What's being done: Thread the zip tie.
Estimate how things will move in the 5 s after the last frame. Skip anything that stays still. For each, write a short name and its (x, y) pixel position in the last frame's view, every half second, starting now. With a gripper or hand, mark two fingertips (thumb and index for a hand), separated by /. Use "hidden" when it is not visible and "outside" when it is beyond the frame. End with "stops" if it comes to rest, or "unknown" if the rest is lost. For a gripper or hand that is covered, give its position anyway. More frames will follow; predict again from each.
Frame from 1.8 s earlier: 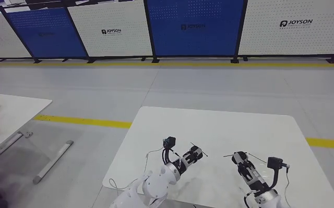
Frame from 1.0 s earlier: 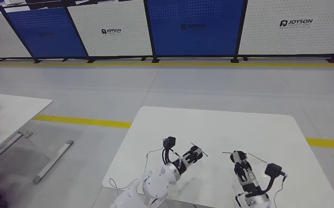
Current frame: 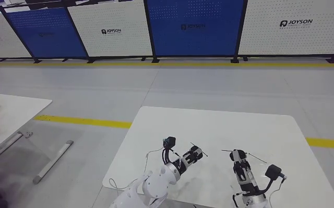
black zip tie: (234, 151) (232, 151) (227, 153) (226, 154) (226, 154) (226, 155) (224, 158) (223, 158) (222, 157) stops
robot's right gripper: (234, 149)/(234, 149) (232, 149)/(232, 149) (226, 152)/(226, 152) (226, 152)/(226, 152) (225, 153)/(225, 153) (225, 153)/(225, 153) (222, 157)/(222, 157) (222, 156)/(222, 156) stops

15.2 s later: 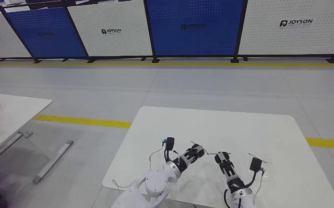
black zip tie: (199, 147) (198, 150) (197, 153) (198, 153) (198, 153) (198, 153) (196, 154) (196, 155) (195, 157) stops
robot's left gripper: (203, 146)/(203, 145) (202, 148)/(205, 144) (205, 151)/(207, 148) (205, 152)/(208, 149) (206, 151)/(207, 151) (206, 151)/(206, 150) (205, 152)/(205, 152) (205, 153)/(205, 153) (204, 156)/(204, 156) (207, 158)/(207, 158) (207, 158)/(207, 158)

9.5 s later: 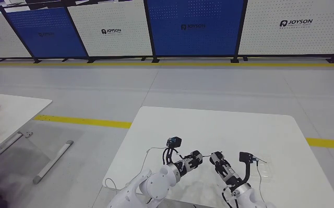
robot's left gripper: (203, 154)/(203, 154) (204, 154)/(204, 154) (203, 154)/(204, 154) (203, 154)/(204, 154) (203, 154)/(203, 154) (203, 154)/(204, 154) (199, 155)/(208, 155) (199, 154)/(204, 153) (201, 153)/(202, 153) (203, 154)/(203, 154) (199, 147)/(199, 147)
robot's right gripper: (211, 154)/(212, 154) (208, 154)/(208, 154) (207, 153)/(214, 155) (209, 154)/(215, 155) (212, 154)/(212, 154) (210, 154)/(210, 154) (212, 154)/(212, 154) (213, 153)/(213, 153) (213, 153)/(213, 153) (211, 153)/(211, 153) (211, 153)/(220, 156)

